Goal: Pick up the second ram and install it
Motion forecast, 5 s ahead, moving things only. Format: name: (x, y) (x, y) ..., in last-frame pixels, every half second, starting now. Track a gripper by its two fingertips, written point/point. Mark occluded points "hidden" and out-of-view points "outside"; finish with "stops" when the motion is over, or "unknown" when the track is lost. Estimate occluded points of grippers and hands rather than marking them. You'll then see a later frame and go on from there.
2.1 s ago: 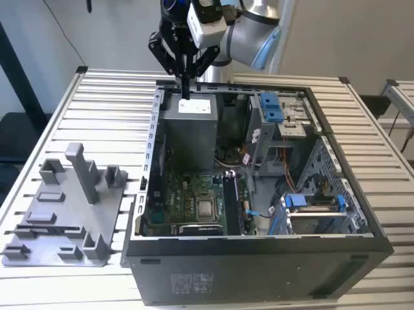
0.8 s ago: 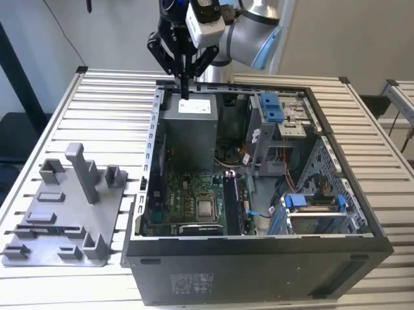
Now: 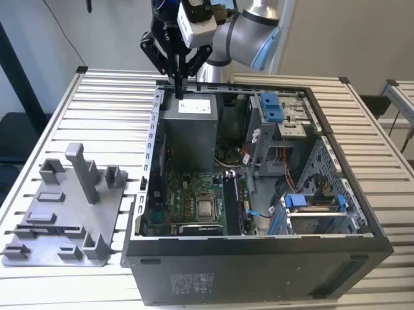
black two-finger gripper: (177, 99)/(181, 99) (172, 99)/(176, 99) (167, 99)/(171, 99) (162, 98)/(166, 99) (156, 98)/(160, 99) (151, 98)/(155, 99) (146, 98)/(149, 99) (140, 98)/(144, 99) (135, 98)/(139, 99) (129, 98)/(133, 99) (125, 98)/(129, 99)

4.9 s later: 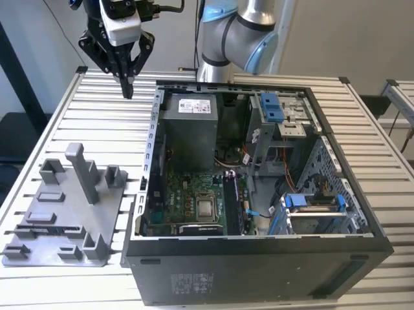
black two-finger gripper: (126, 98)/(130, 99) (120, 98)/(124, 98) (114, 98)/(118, 98) (109, 98)/(113, 98) (103, 98)/(107, 98) (98, 98)/(102, 98) (93, 98)/(97, 98) (88, 98)/(92, 98) (83, 98)/(87, 98) (78, 97)/(82, 98) (73, 97)/(77, 98)

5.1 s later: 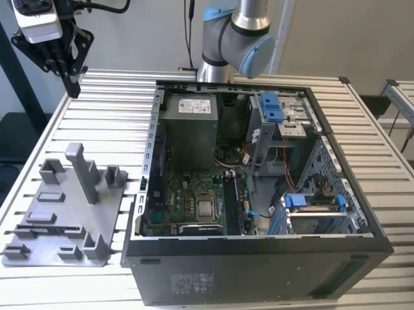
black two-finger gripper: (72, 97)/(76, 98) (66, 97)/(70, 98) (59, 97)/(63, 98) (51, 97)/(55, 98) (46, 97)/(50, 97) (40, 96)/(44, 97) (36, 96)/(40, 97) (35, 98)/(39, 98) (34, 101)/(38, 101) (32, 105)/(36, 106) (29, 111)/(33, 111)

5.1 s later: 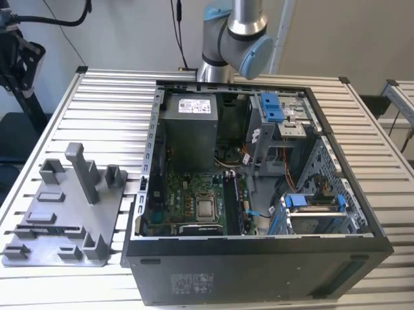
black two-finger gripper: (28, 112)/(32, 112) (23, 121)/(27, 122) (17, 132)/(21, 133) (11, 145)/(15, 146) (9, 148)/(13, 150) stops

